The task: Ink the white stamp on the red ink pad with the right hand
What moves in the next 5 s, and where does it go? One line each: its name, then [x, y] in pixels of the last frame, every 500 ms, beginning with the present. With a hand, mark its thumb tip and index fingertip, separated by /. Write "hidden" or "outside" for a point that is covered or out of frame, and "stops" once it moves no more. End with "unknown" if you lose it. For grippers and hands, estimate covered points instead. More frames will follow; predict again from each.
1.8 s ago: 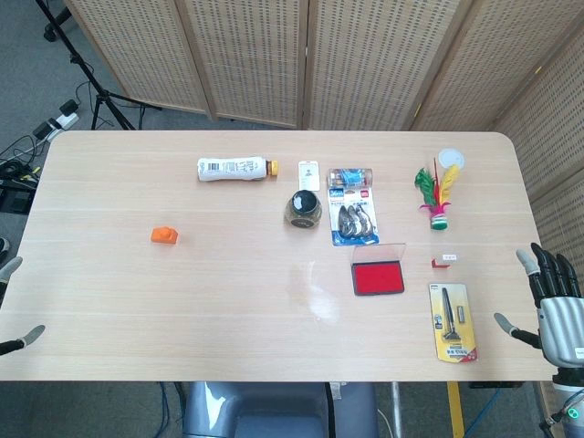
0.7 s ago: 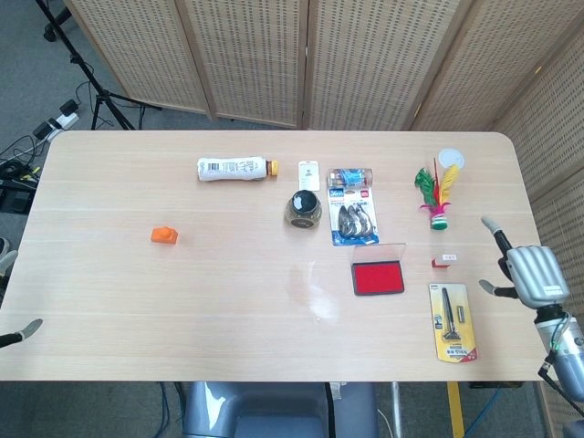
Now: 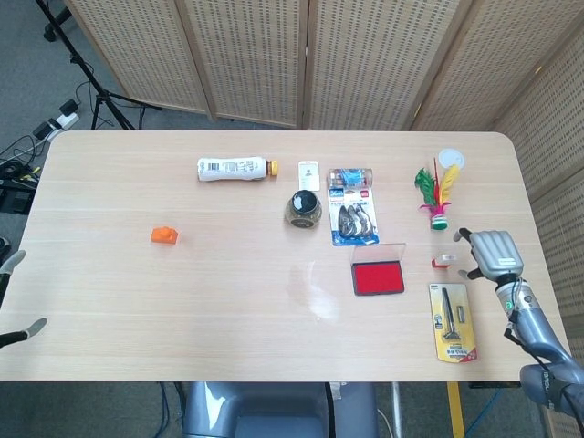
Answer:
white stamp with red base: [443, 261] [443, 261] [443, 261] [443, 261] [443, 261] [439, 259] [421, 259] [389, 266] [378, 275] [382, 278] [382, 278]
right robot hand: [460, 272]/[455, 239] [457, 263]/[455, 244] [454, 262]/[452, 245] [451, 261]/[448, 246] [449, 261]/[447, 251] [446, 259]/[444, 251] [428, 260]/[425, 253] [394, 268]/[389, 259] [382, 277]/[377, 267] [386, 280]/[381, 270] [387, 280]/[382, 270]

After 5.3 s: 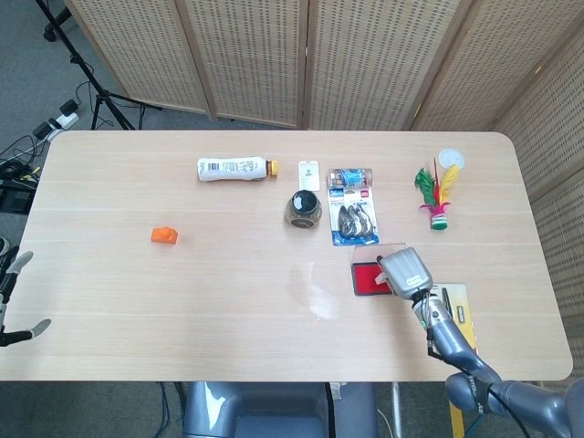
white stamp with red base: [382, 277] [383, 278] [388, 274] [417, 262] [430, 265] [426, 268] [427, 269] stops
right robot hand: [387, 280]/[382, 270] [387, 280]/[382, 271] [393, 277]/[388, 267] [423, 263]/[419, 255] [436, 266]/[433, 258] [433, 269]/[430, 261] [433, 270]/[429, 262] [433, 271]/[429, 262] [432, 273]/[427, 262] [435, 275]/[427, 257] [458, 287]/[458, 245]

